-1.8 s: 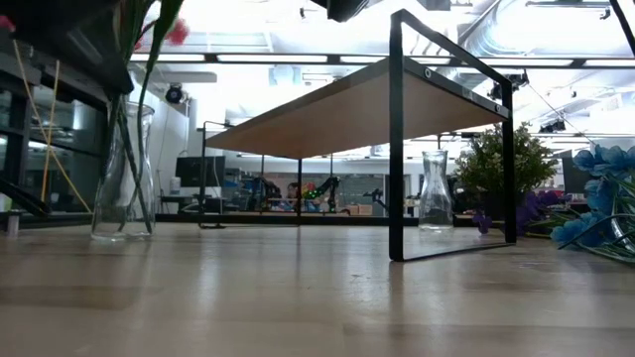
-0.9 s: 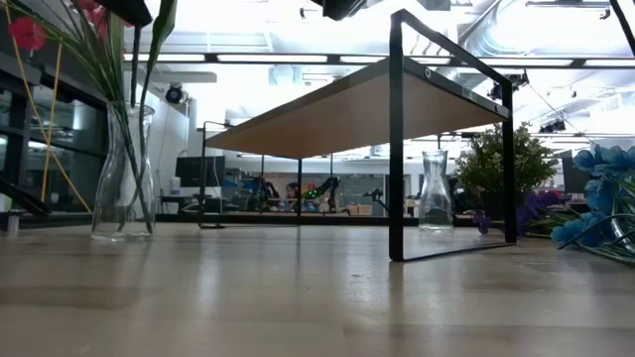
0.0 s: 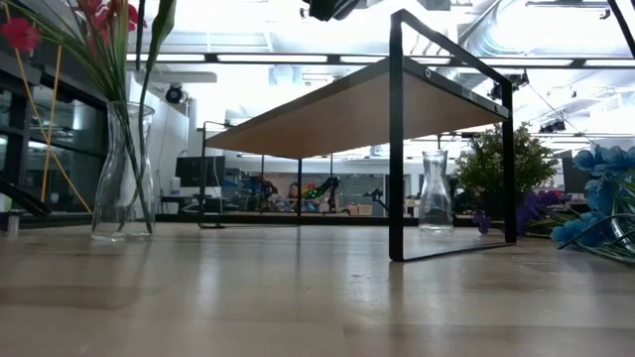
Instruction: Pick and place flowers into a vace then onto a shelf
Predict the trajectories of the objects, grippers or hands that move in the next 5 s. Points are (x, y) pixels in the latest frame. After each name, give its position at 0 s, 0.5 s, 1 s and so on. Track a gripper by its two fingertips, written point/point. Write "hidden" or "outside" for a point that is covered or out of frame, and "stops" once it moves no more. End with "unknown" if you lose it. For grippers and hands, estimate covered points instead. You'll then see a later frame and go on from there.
red flower bunch: (89, 60) (89, 60) (93, 61) (92, 61) (92, 62) (95, 63) (98, 63) (105, 67) (107, 68) (106, 66) (105, 63)
robot's left gripper: outside outside (159, 18)/(163, 16) (153, 29)/(156, 27) (154, 41)/(157, 40) (166, 18)/(170, 17) (160, 20)/(163, 19) (173, 24)/(176, 24) (161, 47)/(164, 48) (149, 60)/(152, 60) (143, 62)/(149, 62)
robot's right gripper: (324, 6)/(317, 19) (312, 7)/(307, 20) (310, 5)/(305, 19) (299, 15)/(295, 27) (298, 14)/(295, 26) (298, 14)/(294, 26) (298, 14)/(294, 26) (296, 12)/(293, 25) (296, 12)/(294, 25) (286, 5)/(284, 18) outside/(277, 13)

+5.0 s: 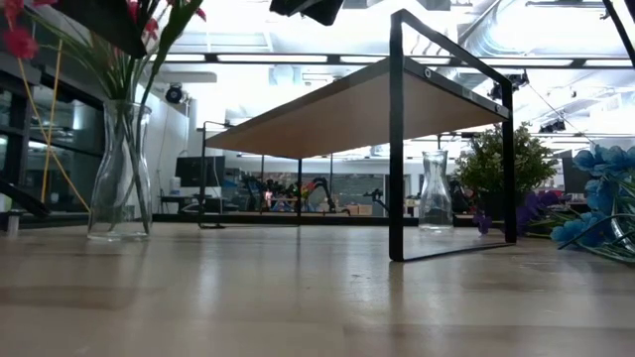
wooden shelf with black metal legs: (361, 127) (361, 127) (361, 127) (361, 127) (361, 127) (371, 125) (383, 123) (387, 123) (390, 122) stops
robot's left gripper: (143, 62)/(149, 62) (133, 70)/(139, 71) (107, 80)/(122, 83) (88, 54)/(102, 49) (18, 8)/outside outside outside outside outside outside outside
robot's right gripper: outside/(277, 13) (278, 1)/(276, 16) (278, 4)/(276, 18) (274, 16)/(273, 29) (274, 16)/(273, 29) (326, 46)/(323, 56) (440, 28)/(431, 44) outside/(368, 10) outside outside outside

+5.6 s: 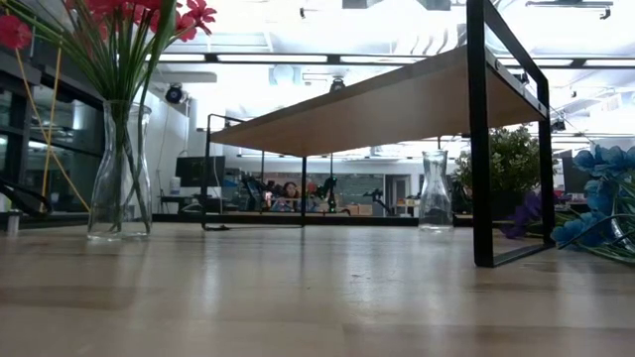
wooden shelf with black metal legs: (392, 122) (392, 122) (392, 122) (390, 123) (376, 125) (363, 128) (350, 130) stops
robot's right gripper: outside (613, 54)/(612, 56) (558, 72)/(559, 73) (528, 81)/(529, 80) (514, 83)/(515, 82) (476, 91)/(477, 91) (466, 94)/(468, 94) (464, 0)/(465, 7) outside outside outside

